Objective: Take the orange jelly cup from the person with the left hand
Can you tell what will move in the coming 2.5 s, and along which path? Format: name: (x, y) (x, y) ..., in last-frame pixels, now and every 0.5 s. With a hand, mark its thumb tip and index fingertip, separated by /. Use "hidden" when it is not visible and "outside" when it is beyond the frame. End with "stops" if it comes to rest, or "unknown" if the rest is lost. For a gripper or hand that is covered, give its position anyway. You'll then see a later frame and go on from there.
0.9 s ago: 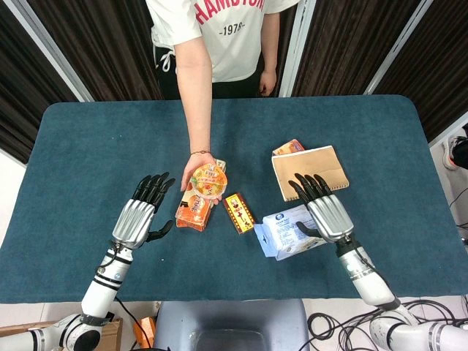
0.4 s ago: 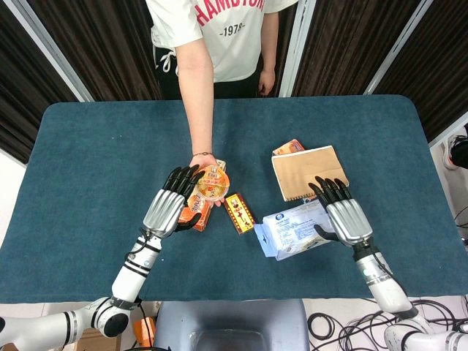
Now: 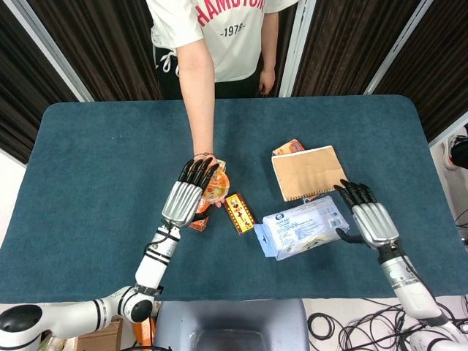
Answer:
orange jelly cup: (211, 185) (210, 182) (207, 178) (135, 197) (113, 225) (121, 238)
left robot hand: (212, 208)/(219, 165) (211, 200)/(216, 167) (205, 196)/(210, 164) (139, 217)/(137, 184) (119, 241)/(114, 211) (127, 255)/(116, 215)
right robot hand: (337, 230)/(334, 186) (351, 229)/(350, 185) (352, 229)/(350, 185) (355, 234)/(354, 190) (351, 237)/(349, 193) (357, 236)/(356, 193)
human hand on the left: (187, 193)/(210, 206) (185, 191)/(208, 205) (183, 194)/(207, 209) (175, 190)/(202, 205) (174, 189)/(201, 204) (173, 187)/(200, 202)

